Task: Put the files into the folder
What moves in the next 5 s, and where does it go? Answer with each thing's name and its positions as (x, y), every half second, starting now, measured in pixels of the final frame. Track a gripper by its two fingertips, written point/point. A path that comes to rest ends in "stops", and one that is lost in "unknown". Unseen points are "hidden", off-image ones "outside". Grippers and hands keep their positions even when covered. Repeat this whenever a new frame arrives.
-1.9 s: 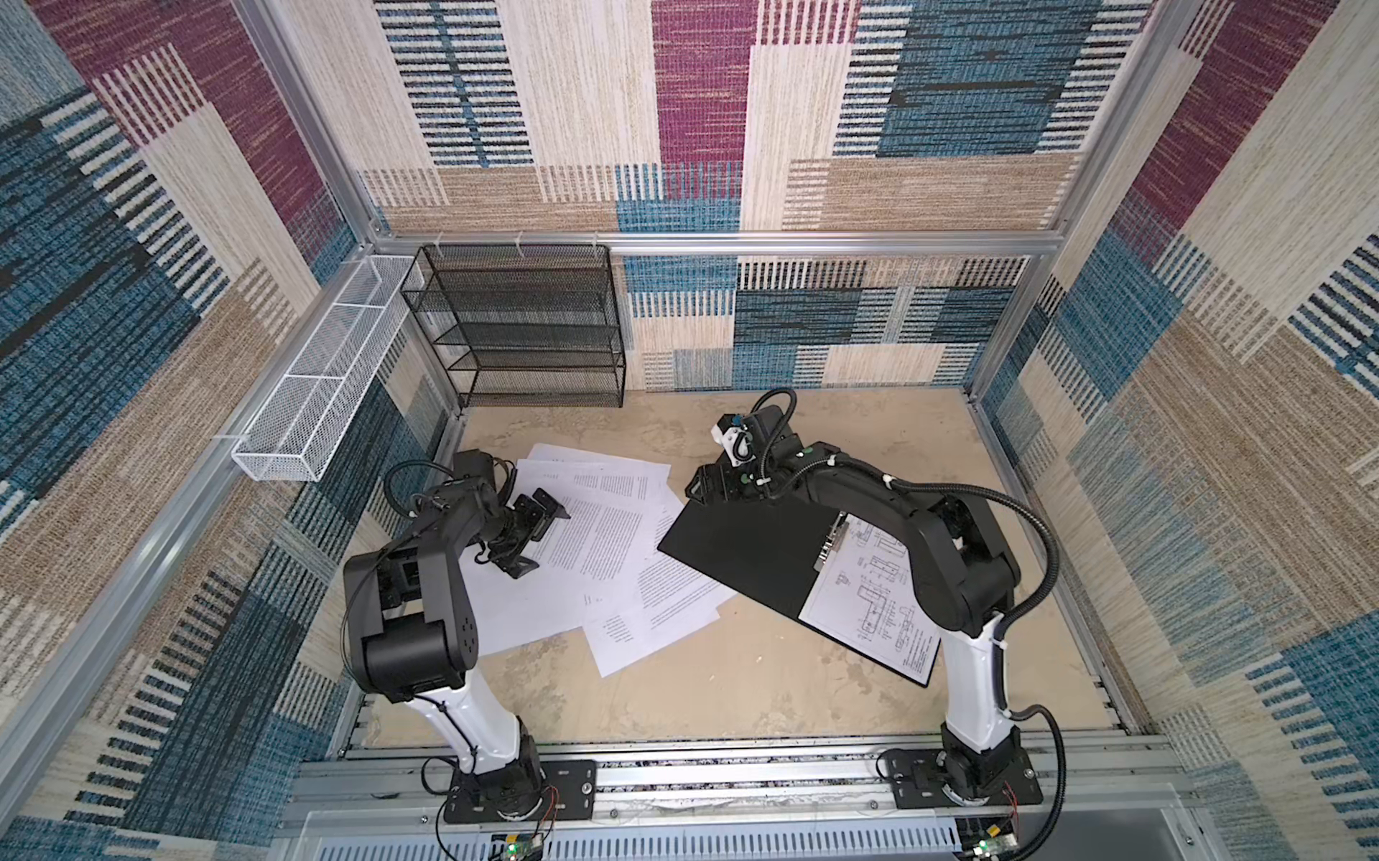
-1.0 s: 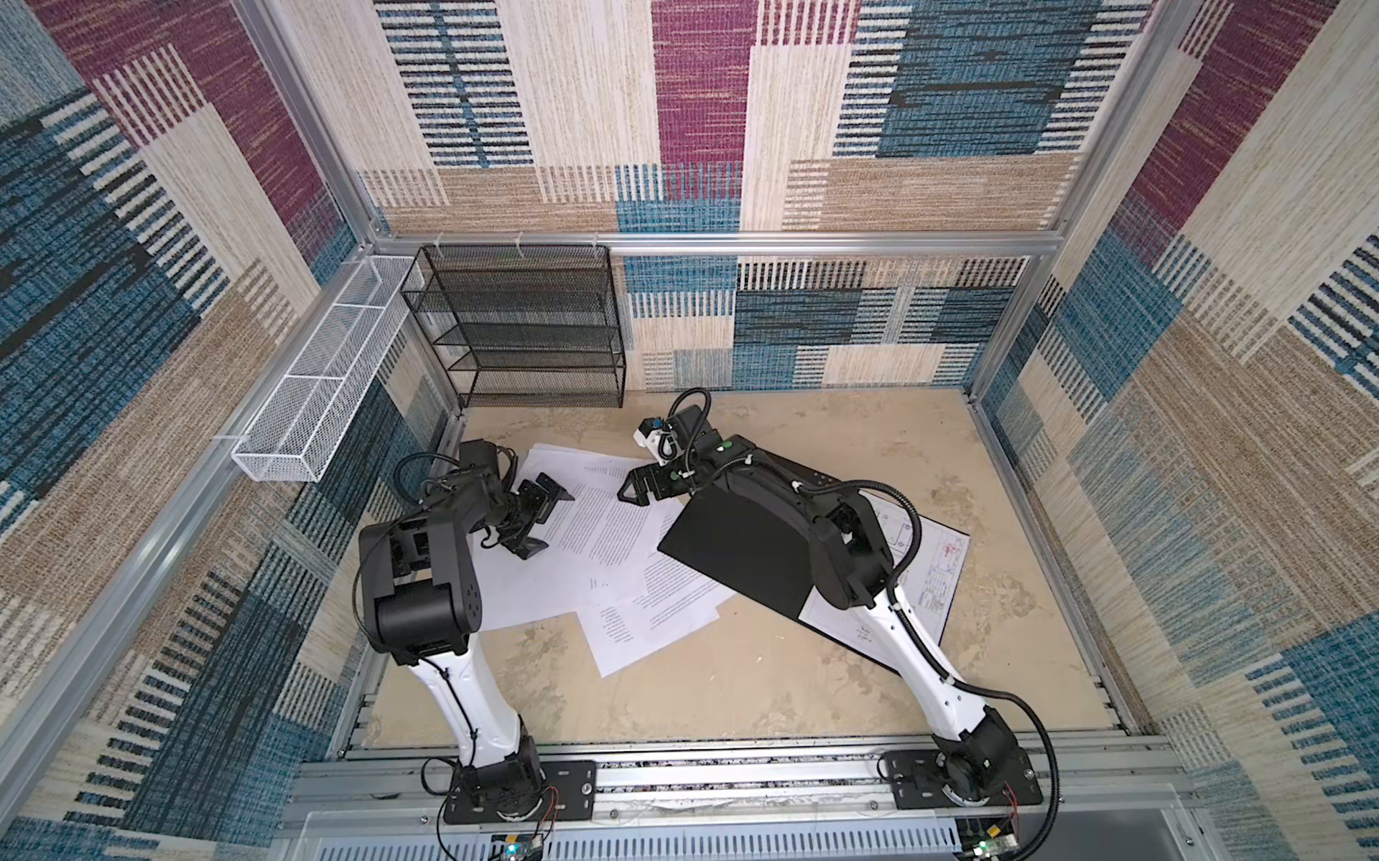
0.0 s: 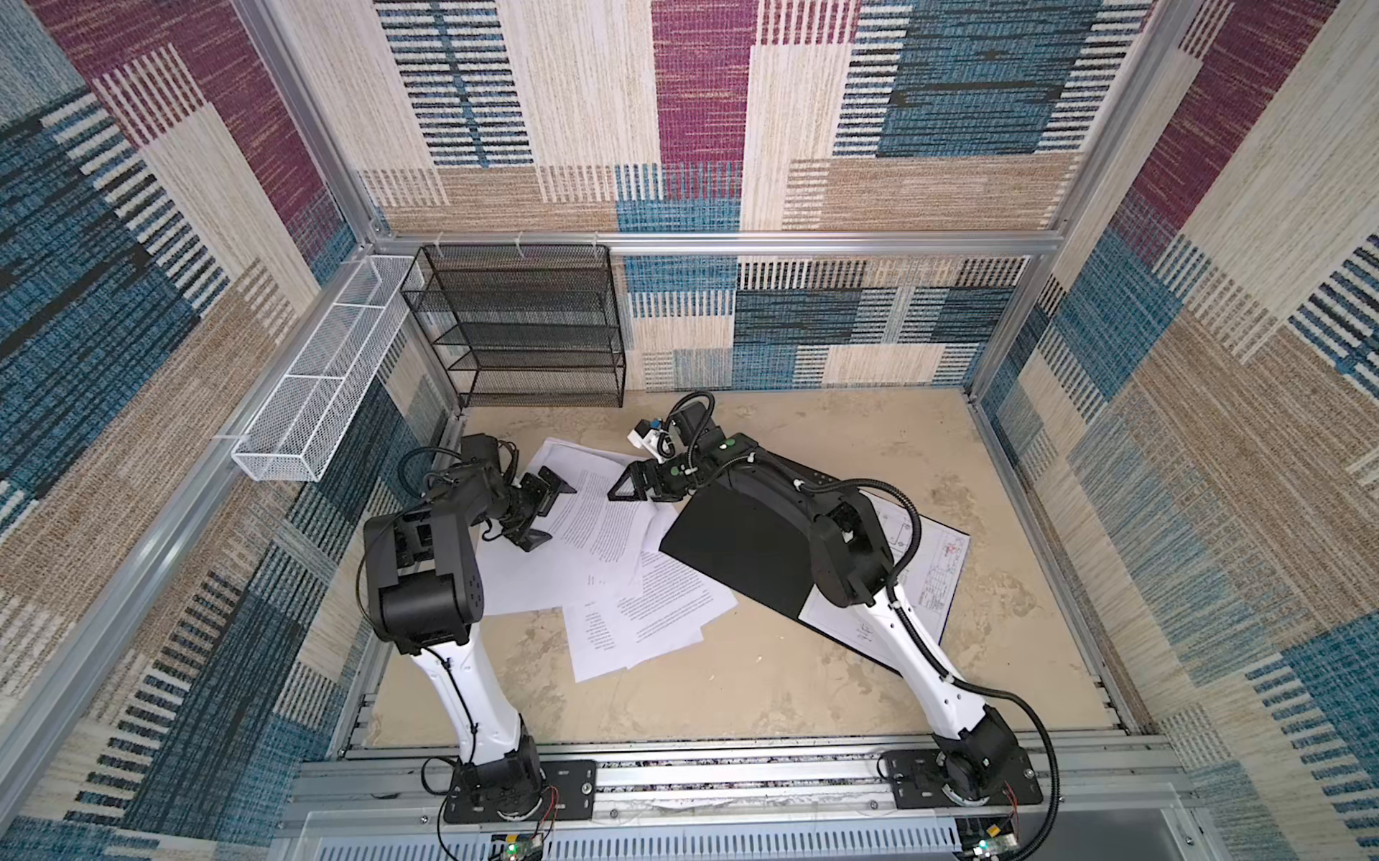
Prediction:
printed text sheet: (595, 517) (596, 515) (601, 514) (601, 514) (601, 514) (707, 438) (866, 427) (925, 527) (906, 564) (893, 576) (890, 581)
robot's left gripper: (552, 540)/(576, 497) (552, 540)/(576, 497) (552, 540)/(576, 497) (552, 540)/(576, 497) (552, 532)/(577, 490) (596, 471)/(632, 439) (714, 498)/(759, 485) (728, 526)/(772, 513) stops
robot's right gripper: (610, 495)/(637, 496) (615, 489)/(638, 493) (624, 483)/(643, 489) (630, 483)/(640, 486) (638, 487)/(639, 487) (694, 431)/(695, 432) (949, 443)/(949, 444) (970, 574)/(971, 575) (952, 600)/(952, 601) (932, 615)/(933, 616) (920, 613)/(925, 622)

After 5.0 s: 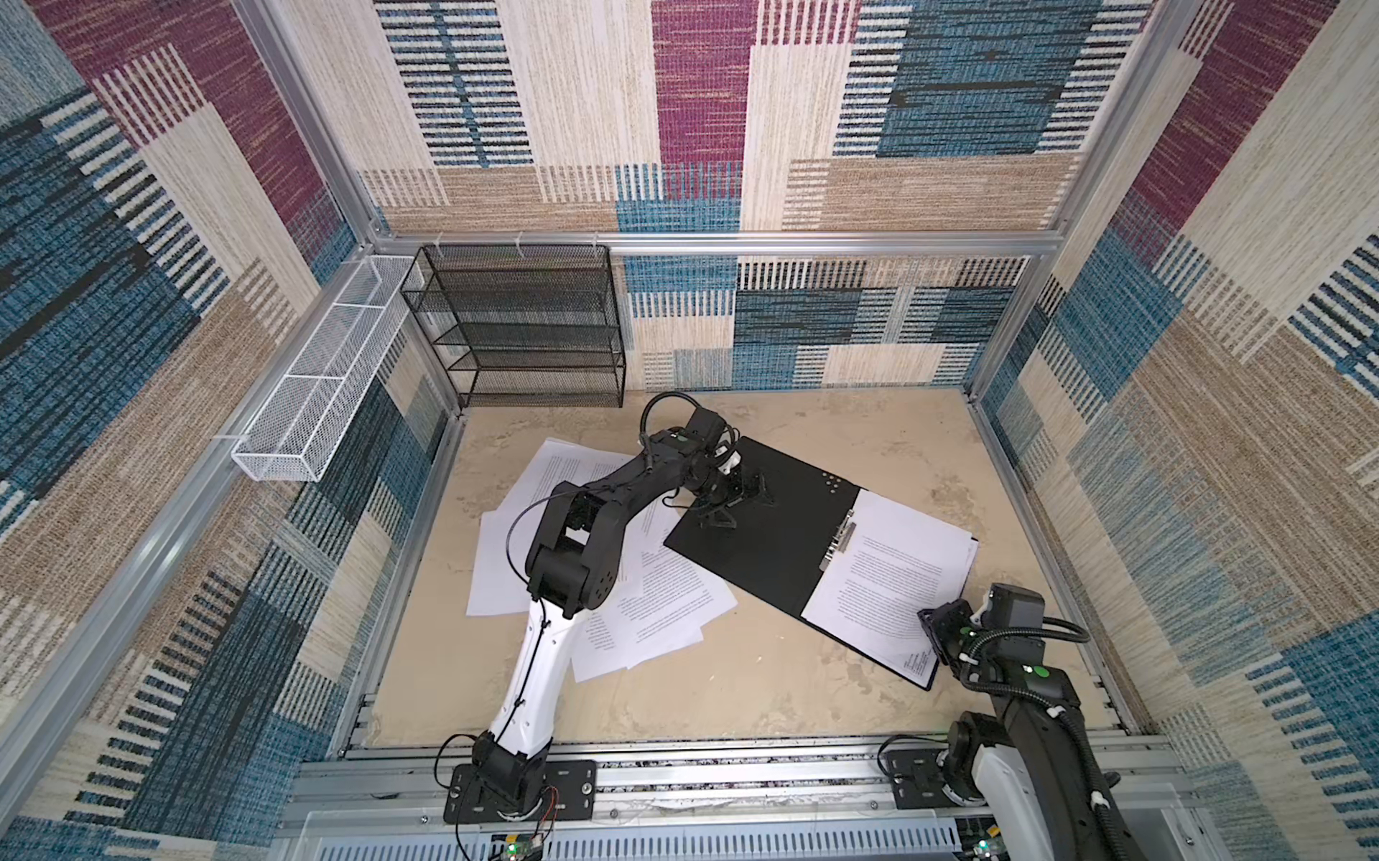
printed text sheet: (890, 581) (890, 582) (890, 583) (888, 583) (885, 578) (884, 562) (888, 540) stops
robot's left gripper: (734, 527)/(773, 507) (733, 528)/(773, 506) (733, 528)/(772, 505) (733, 529)/(770, 505) (731, 528)/(767, 504) (732, 526)/(768, 500) (755, 507)/(793, 483) (554, 541)/(588, 499) (510, 588)/(538, 539) (528, 619)/(557, 569) (507, 552)/(536, 506)
robot's right gripper: (919, 612)/(925, 623) (920, 581)/(941, 633) (939, 584)/(964, 639) (940, 546)/(974, 594) (941, 526)/(974, 570) (926, 491)/(957, 530) (921, 435)/(953, 472) (730, 465)/(769, 479) (617, 556)/(656, 559) (593, 596)/(634, 597) (588, 605)/(630, 605)

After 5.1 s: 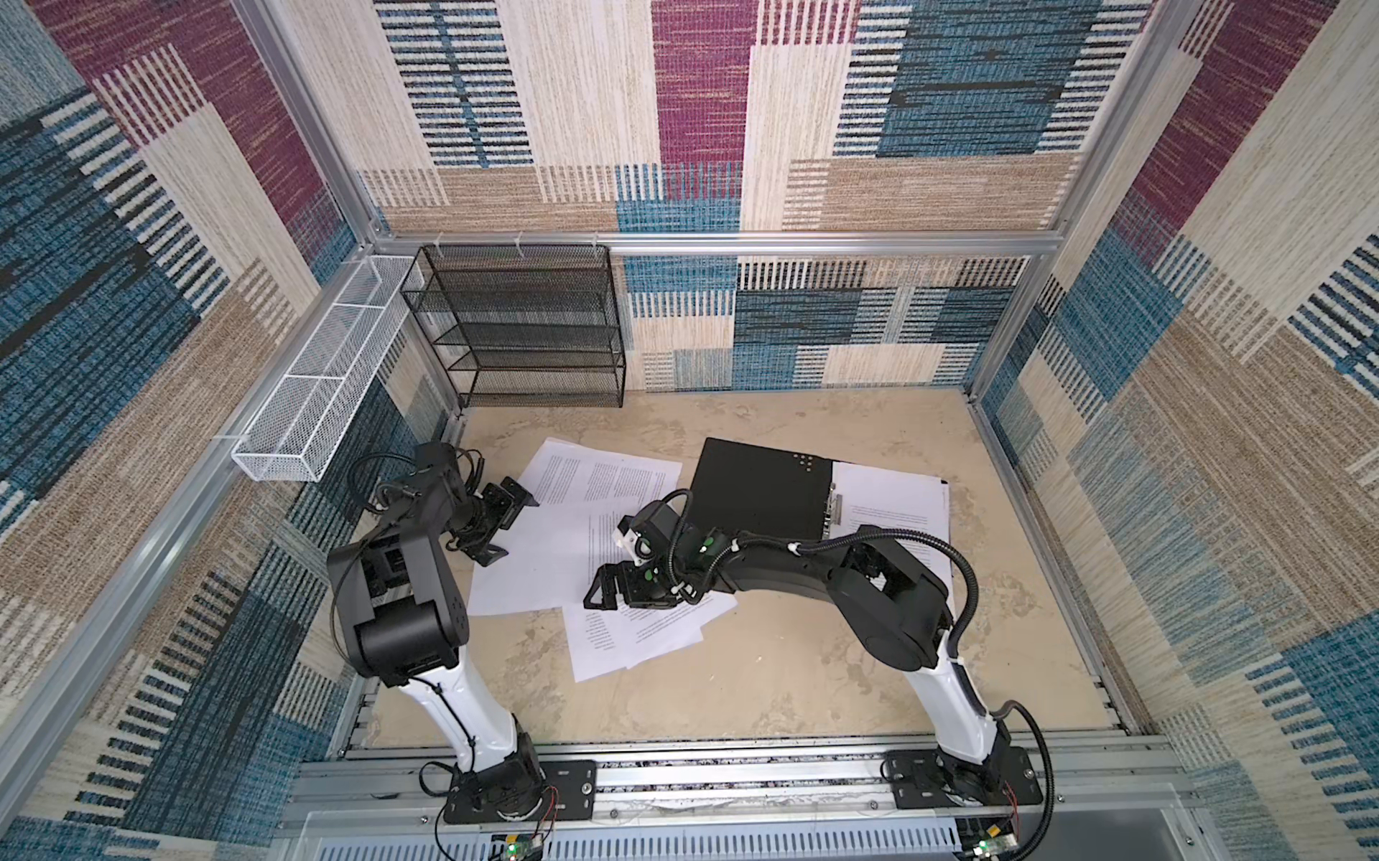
printed text sheet: (554, 555) (556, 547) (568, 559) (590, 567) (598, 568) stops
printed text sheet: (655, 575) (651, 562) (645, 549) stops
printed text sheet: (625, 605) (625, 583) (621, 569) stops
robot's left gripper: (508, 549)/(536, 504) (514, 567)/(543, 523) (527, 601)/(556, 554) (554, 601)/(570, 550) (558, 600)/(570, 548) (559, 603)/(569, 551) stops
robot's right gripper: (587, 602)/(630, 602) (580, 570)/(623, 573) (586, 557)/(628, 561) (569, 580)/(609, 594) (589, 579)/(633, 594) (632, 544)/(677, 562) (626, 544)/(670, 562) (626, 550)/(667, 572) (624, 544)/(665, 567) (614, 542)/(653, 566) (608, 558)/(642, 581)

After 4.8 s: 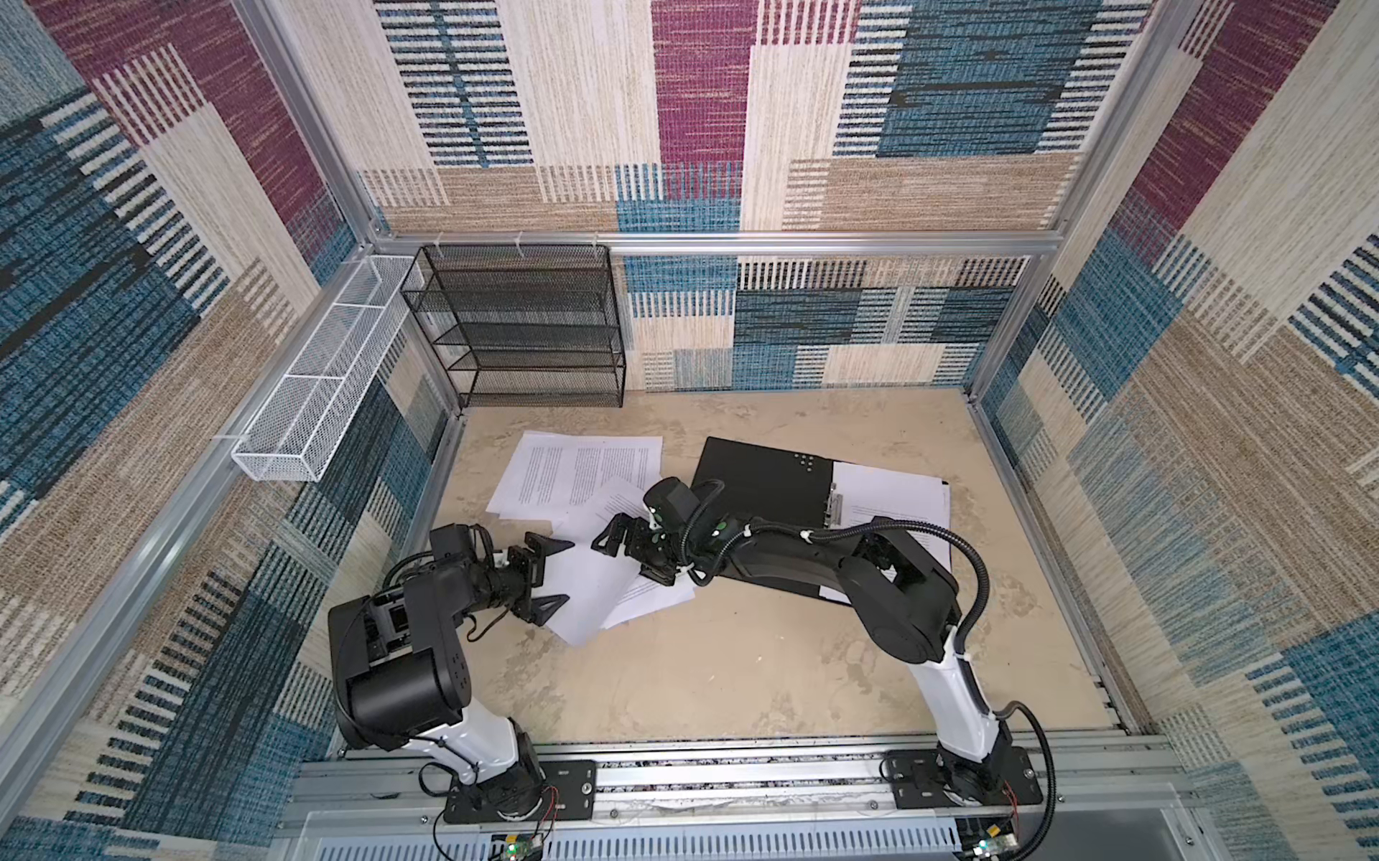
printed text sheet: (597, 560) (601, 560) (601, 553) (597, 527) (807, 461) (872, 526) (870, 535) stops
robot's left gripper: (568, 604)/(574, 552) (568, 604)/(573, 552) (570, 604)/(573, 552) (552, 540)/(572, 494) (668, 511)/(707, 484) (715, 519)/(755, 497) (695, 519)/(729, 489) stops
robot's right gripper: (595, 543)/(635, 566) (616, 558)/(634, 577) (618, 565)/(621, 569) (630, 499)/(631, 499) (842, 463)/(843, 463) (904, 528)/(905, 529) (913, 519)/(914, 520) (908, 541)/(909, 542) stops

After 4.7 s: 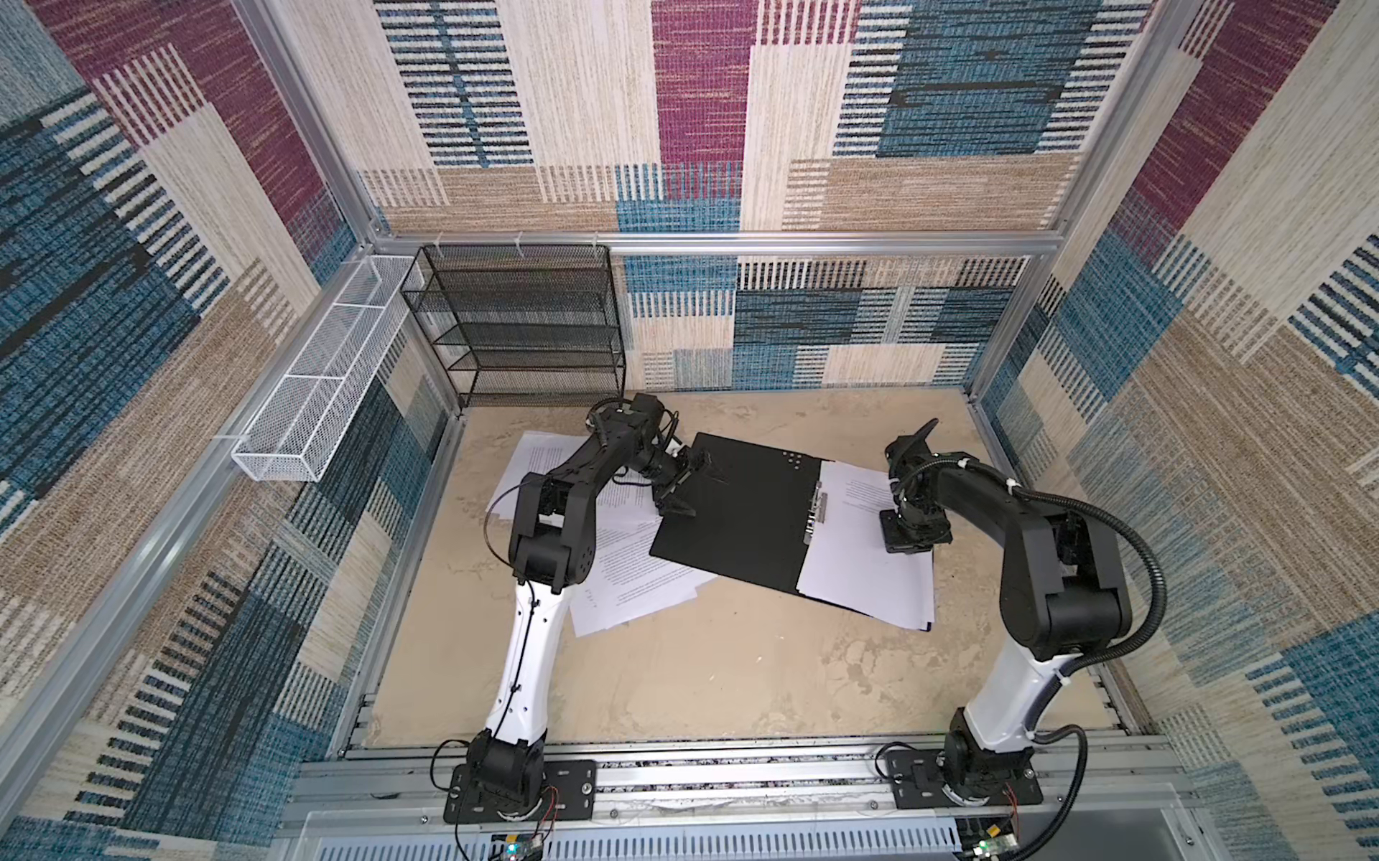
open black folder: (804, 527) (804, 527) (804, 527) (804, 527) (804, 527) (804, 527) (804, 527) (804, 527) (815, 516) (828, 503) (832, 499)
printed text sheet: (868, 545) (869, 543) (870, 542) (870, 542) (870, 542) (870, 542) (870, 542) (870, 542) (882, 531) (894, 521) (896, 519)
robot's left gripper: (693, 519)/(726, 488) (694, 520)/(726, 488) (694, 520)/(727, 489) (694, 520)/(727, 489) (694, 520)/(727, 489) (703, 493)/(741, 467) (595, 530)/(635, 497) (610, 589)/(653, 557) (603, 607)/(644, 573) (582, 612)/(620, 572) (591, 581)/(630, 544)
robot's right gripper: (907, 550)/(909, 550) (899, 545)/(902, 545) (888, 542)/(904, 540) (872, 540)/(926, 535) (905, 516)/(964, 523) (837, 478)/(889, 492) (705, 583)/(717, 581) (713, 610)/(721, 610) (740, 573)/(749, 574) (748, 541)/(765, 544) (674, 571)/(703, 570)

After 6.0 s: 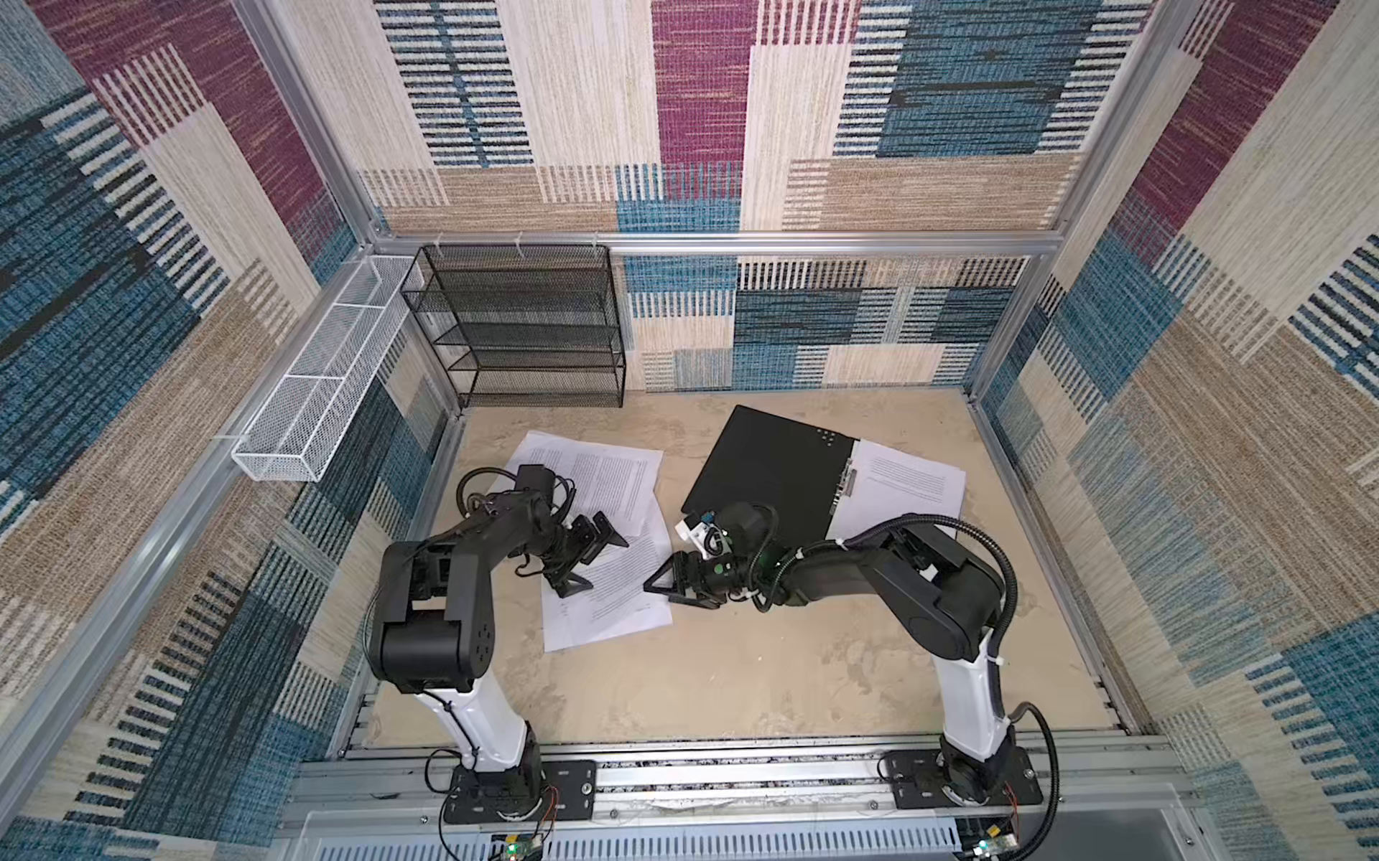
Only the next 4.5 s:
printed text sheet: (621, 555) (621, 553) (625, 553) (661, 546) (776, 467) (876, 511) (911, 529) (904, 522) stops
robot's left gripper: (594, 591)/(629, 551) (594, 591)/(627, 551) (594, 592)/(626, 550) (602, 551)/(632, 510) (599, 547)/(630, 506) (600, 557)/(632, 518) (604, 561)/(635, 522) (606, 559)/(636, 520) (629, 548)/(655, 513) (631, 550)/(655, 513)
robot's right gripper: (645, 587)/(669, 598) (639, 553)/(663, 561) (642, 544)/(649, 546) (683, 546)/(684, 546) (804, 476)/(805, 476) (953, 522)/(954, 523) (945, 540)/(946, 541) (939, 532)/(940, 533) (941, 525)/(942, 526) (936, 518)/(938, 518)

